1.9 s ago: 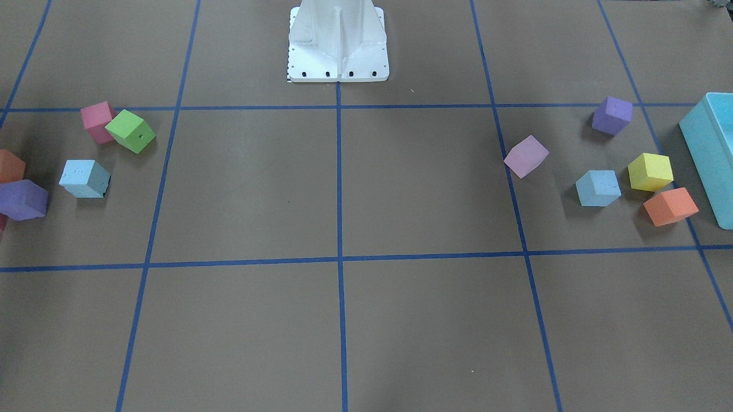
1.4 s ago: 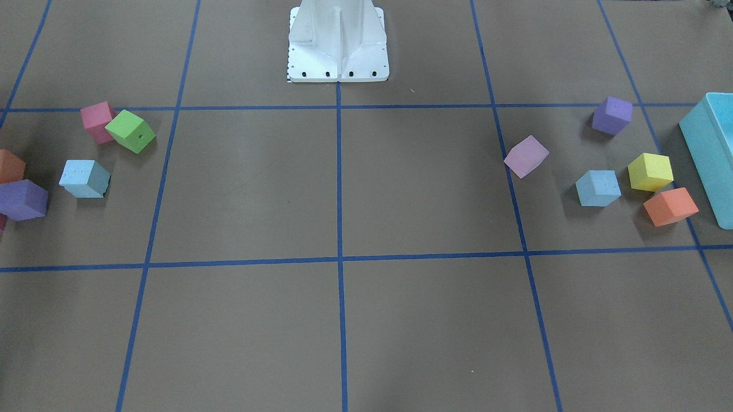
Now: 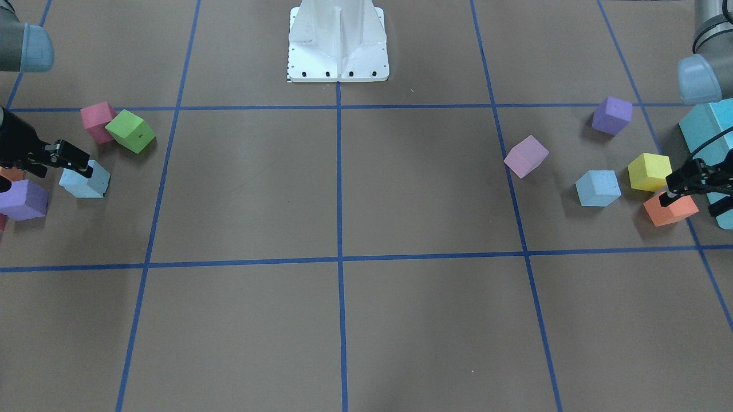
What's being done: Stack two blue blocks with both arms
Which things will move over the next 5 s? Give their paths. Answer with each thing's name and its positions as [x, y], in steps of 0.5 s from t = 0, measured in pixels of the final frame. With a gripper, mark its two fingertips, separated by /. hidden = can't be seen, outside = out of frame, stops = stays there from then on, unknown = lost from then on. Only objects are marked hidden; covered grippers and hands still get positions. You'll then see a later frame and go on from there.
light blue block: [85, 179] [85, 179] [85, 179] [85, 179] [85, 179] [85, 179] [85, 179] [87, 179] [91, 180] [99, 182] [141, 185]
robot's left gripper: [709, 213]/[663, 204] [706, 215]/[661, 205] [704, 215]/[659, 206] [704, 216]/[659, 206] [705, 216]/[660, 207] [707, 217]/[661, 208] [707, 217]/[661, 208] [707, 217]/[661, 208] [707, 217]/[661, 208] [708, 219]/[662, 210] [694, 226]/[650, 221]
robot's right gripper: [86, 175]/[43, 175] [98, 174]/[55, 172] [93, 176]/[49, 174] [91, 176]/[47, 174] [94, 177]/[50, 174] [96, 180]/[53, 177] [103, 185]/[61, 183] [115, 185]/[75, 184] [113, 187]/[77, 186] [110, 191]/[85, 191] [128, 200]/[103, 200]

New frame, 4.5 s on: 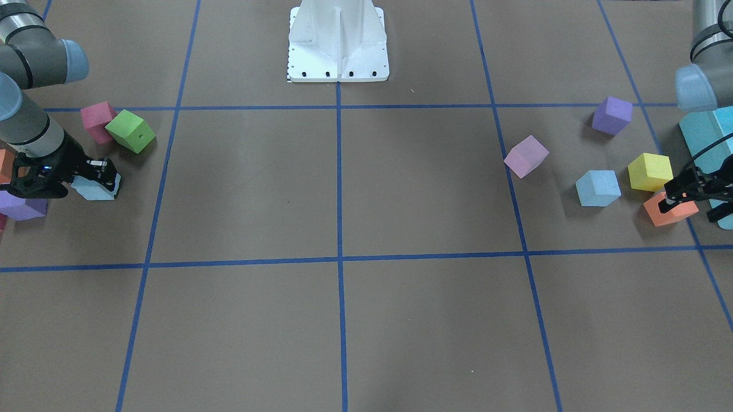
light blue block: [96, 182] [138, 185] [179, 187] [222, 187] [263, 181] [288, 178] [314, 175] [329, 177] [335, 184] [340, 190] [342, 193]
robot's left gripper: [708, 219]/[662, 210] [695, 226]/[651, 220] [667, 224]/[627, 221] [639, 213]/[602, 212] [627, 204]/[592, 203] [615, 200]/[581, 199] [615, 195]/[581, 194] [614, 194]/[581, 194] [611, 195]/[581, 194] [601, 195]/[581, 194] [595, 186]/[575, 185]
robot's right gripper: [109, 191]/[85, 190] [126, 199]/[101, 199] [173, 205]/[145, 205] [234, 195]/[206, 194] [277, 188]/[250, 187] [287, 185]/[260, 184] [315, 184]/[289, 183] [347, 189]/[322, 187] [353, 204]/[326, 202] stops

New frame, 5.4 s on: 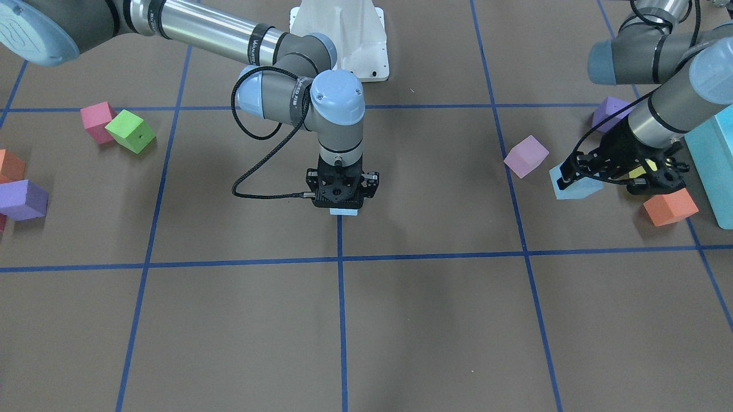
light blue block: [576, 181] [537, 185] [485, 185] [431, 185] [385, 186] [367, 191] [353, 193] stops
robot's left gripper: [575, 187]/[552, 188] [545, 190]/[520, 191] [494, 189]/[469, 192] [432, 188]/[406, 193] [384, 186]/[358, 190] [368, 190]/[343, 195] [365, 201]/[340, 205] [362, 202]/[338, 205] [361, 197]/[336, 201] [367, 197]/[343, 201] [366, 195]/[341, 198]
robot's right gripper: [358, 211]/[331, 209] [360, 212]/[329, 210] [345, 228]/[301, 229] [215, 283]/[162, 288] outside outside outside outside outside stops

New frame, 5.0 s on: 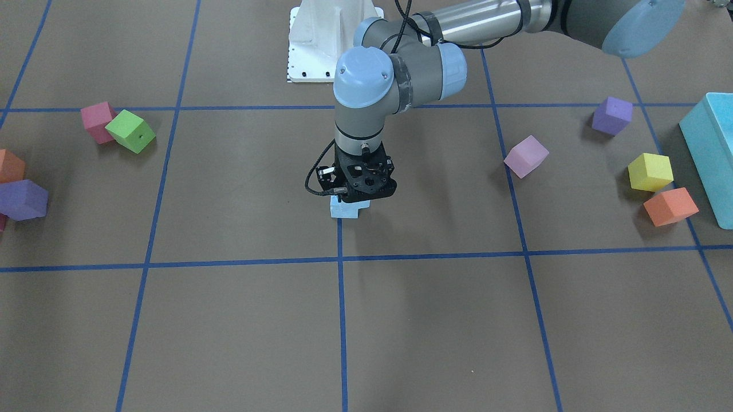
robot's left gripper: [366, 195]/[341, 198] [363, 191]/[339, 194] [363, 189]/[337, 193] [369, 185]/[329, 190] [379, 173]/[336, 175] [487, 177]/[436, 174] [664, 192]/[608, 182] outside outside outside outside

